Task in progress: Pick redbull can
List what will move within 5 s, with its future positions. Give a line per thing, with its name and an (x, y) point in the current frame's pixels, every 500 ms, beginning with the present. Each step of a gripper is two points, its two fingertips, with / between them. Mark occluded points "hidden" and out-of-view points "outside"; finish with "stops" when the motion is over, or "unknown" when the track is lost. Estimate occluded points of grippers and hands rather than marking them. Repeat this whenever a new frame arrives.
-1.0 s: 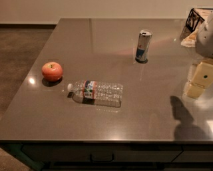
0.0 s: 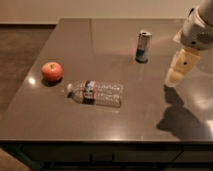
silver and blue Red Bull can: (143, 46) (143, 46) (143, 46) (143, 46) (143, 46) (143, 46) (144, 46) (144, 45) (144, 44) (145, 40) (144, 32)
robot gripper: (169, 85)/(171, 70) (159, 73)/(164, 59) (151, 65)/(160, 50) (147, 61)/(157, 46) (142, 55)/(154, 41) (139, 50)/(151, 37) (138, 47)/(149, 36) (139, 45)/(147, 36) (140, 43)/(145, 37) (141, 38)/(146, 32) (140, 30)/(145, 24)

